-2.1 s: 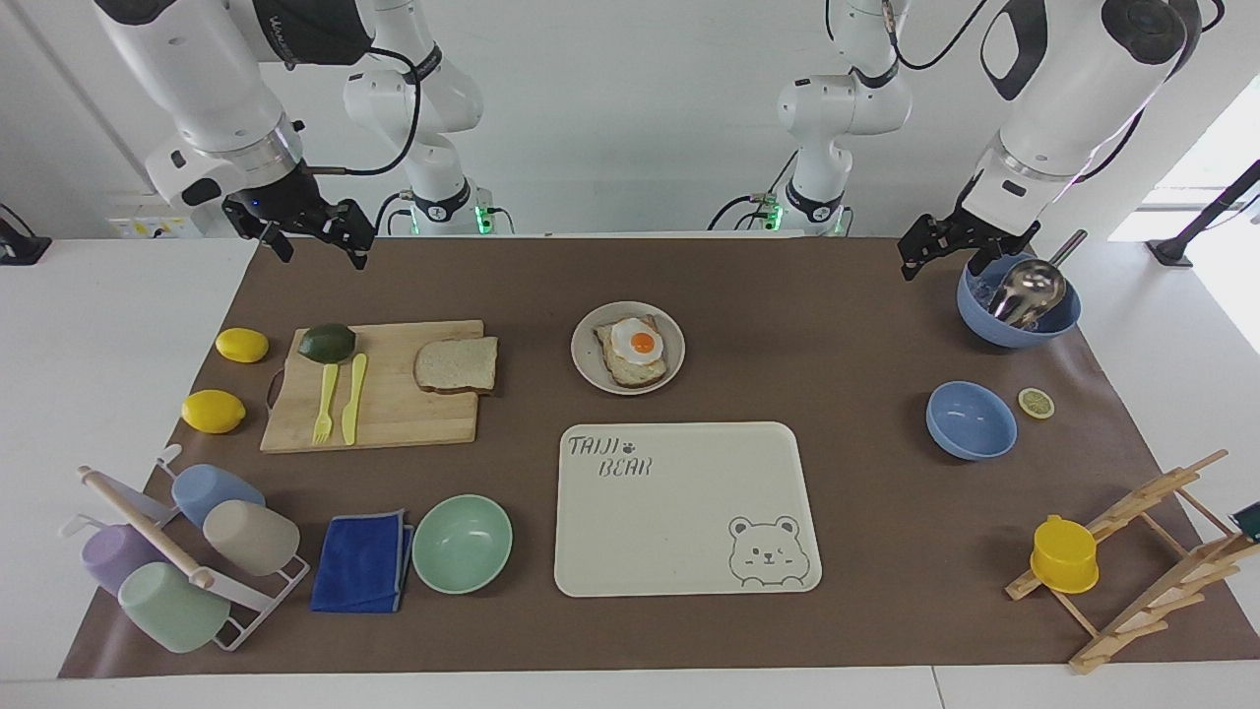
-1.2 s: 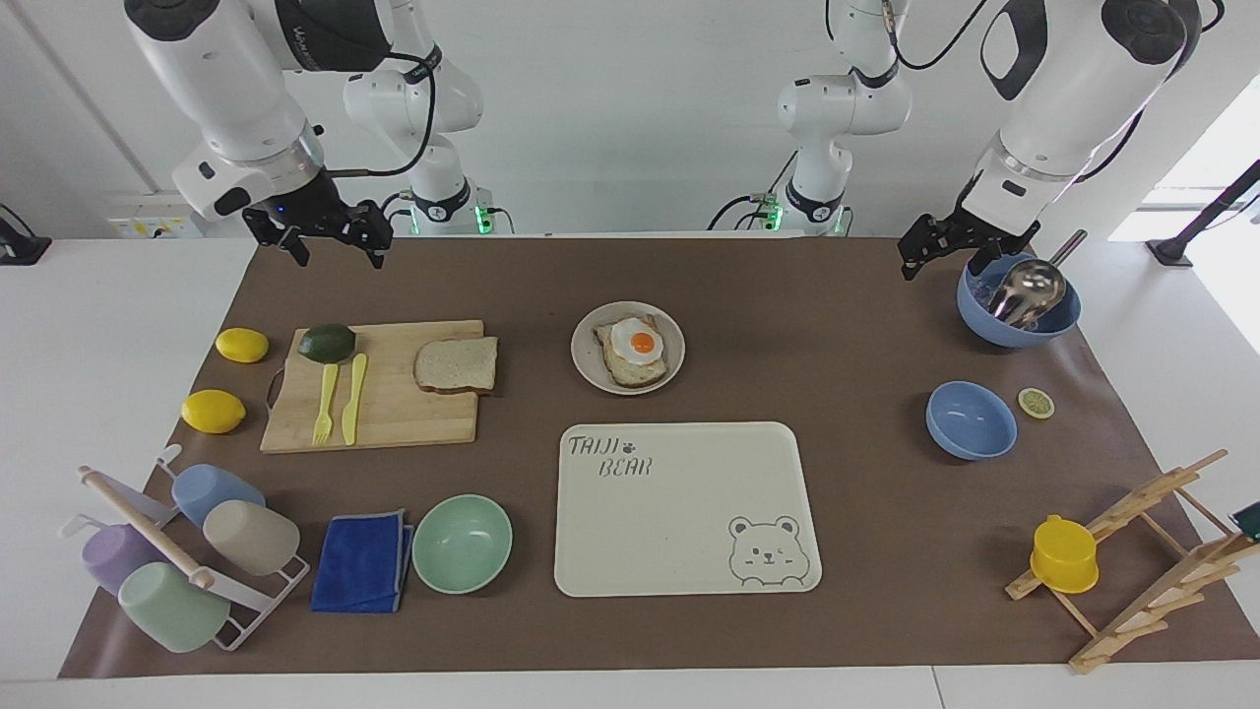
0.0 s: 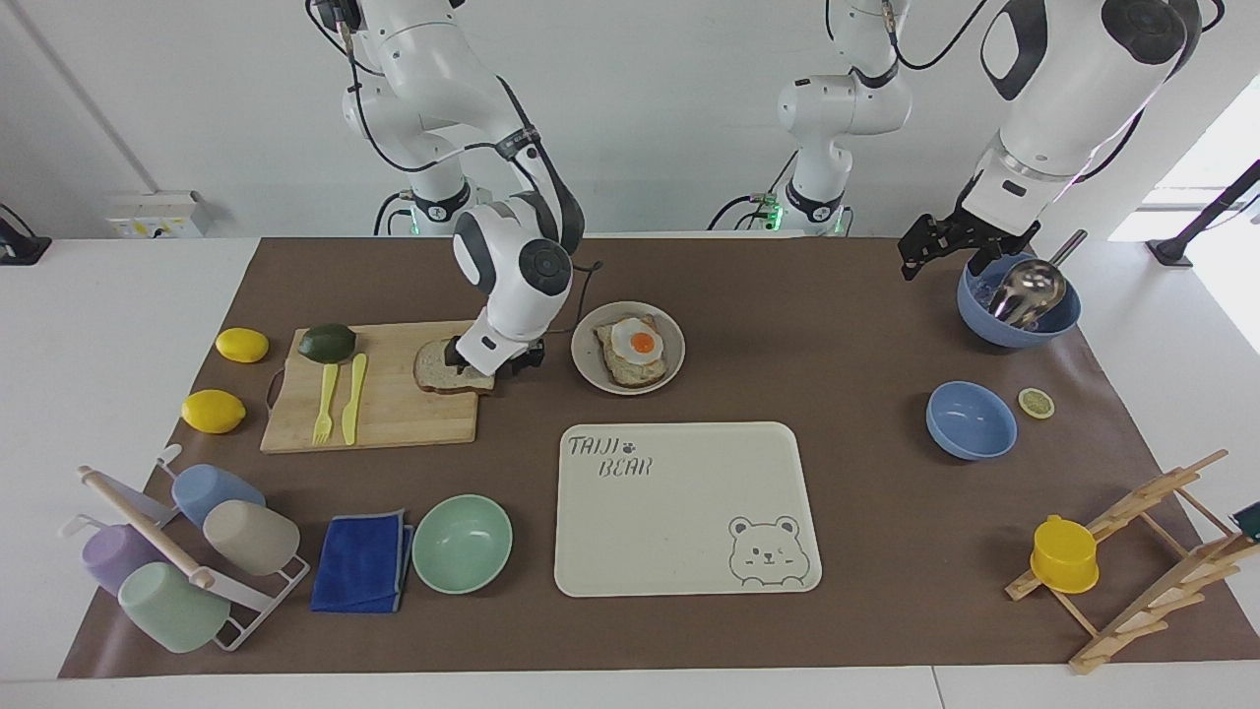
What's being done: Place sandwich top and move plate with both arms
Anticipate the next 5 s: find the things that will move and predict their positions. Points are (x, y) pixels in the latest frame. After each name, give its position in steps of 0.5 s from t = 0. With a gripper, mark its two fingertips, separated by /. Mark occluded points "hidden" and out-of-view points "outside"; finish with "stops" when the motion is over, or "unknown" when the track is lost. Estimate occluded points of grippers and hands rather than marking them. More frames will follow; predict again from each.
plain white bread slice: (455, 364) (455, 364) (454, 365) (502, 353) (610, 324) (626, 331) (630, 335) (622, 347) stops
robot's left gripper: (911, 274)/(972, 269) (911, 274)/(972, 269) (911, 274)/(972, 269) (911, 274)/(972, 269) (911, 274)/(972, 269) (911, 274)/(972, 269) (911, 274)/(972, 269) (911, 274)/(972, 269) (911, 274)/(972, 269) (906, 274)/(967, 269) (856, 281)/(917, 281)
robot's right gripper: (460, 369)/(511, 370) (460, 364)/(502, 365) (468, 360)/(491, 361) (510, 347)/(516, 347) (623, 300)/(627, 300) (640, 311)/(644, 311) (649, 317)/(653, 317) (645, 334)/(656, 334) (634, 326)/(675, 327) (481, 310)/(544, 318) (328, 276)/(399, 282)

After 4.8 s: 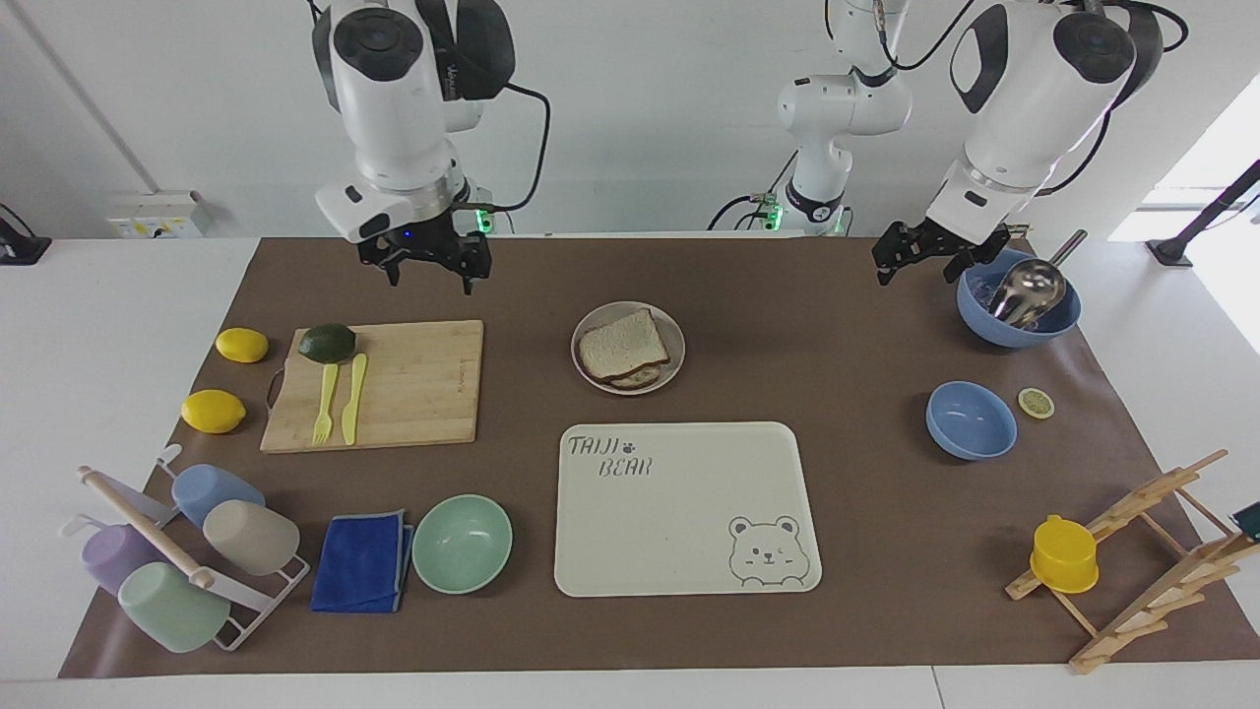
plain white bread slice: (622, 347) (622, 347) (622, 347) (622, 347) (622, 347) (622, 347) (622, 347) (617, 347) (630, 352) (672, 411) (698, 513)
round beige plate: (628, 349) (628, 349) (628, 349) (628, 349) (628, 349) (628, 349) (628, 349) (625, 349) (641, 352) (684, 409) (710, 509)
bread slice with fried egg: (628, 353) (628, 353) (628, 353) (628, 353) (628, 353) (628, 353) (627, 353) (623, 353) (637, 358) (680, 417) (706, 517)
robot's left gripper: (887, 280)/(948, 276) (822, 287)/(882, 287) (748, 308)/(800, 305) (697, 334)/(743, 327) (678, 335)/(722, 329) (664, 335)/(697, 332) (662, 335)/(686, 333) (671, 336)/(673, 336) (689, 342)/(692, 342) (746, 386)/(749, 386) (767, 488)/(769, 488)
robot's right gripper: (399, 281)/(466, 290) (296, 281)/(367, 282) (293, 279)/(363, 281) (265, 273)/(334, 278) stops

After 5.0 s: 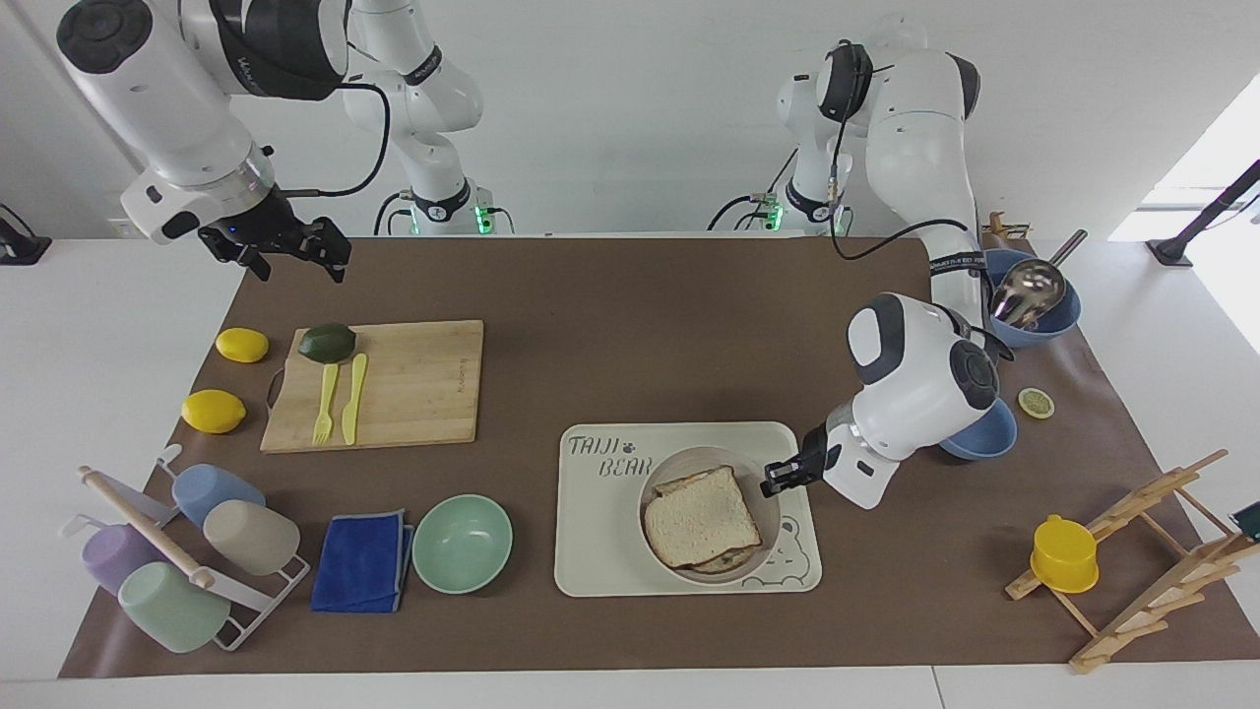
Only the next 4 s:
robot's left gripper: (768, 490)/(770, 489) (762, 494)/(764, 494) (757, 494)/(760, 494) (788, 487)/(829, 481) (895, 368)/(956, 361) (906, 285)/(968, 276) (922, 271)/(983, 266) stops

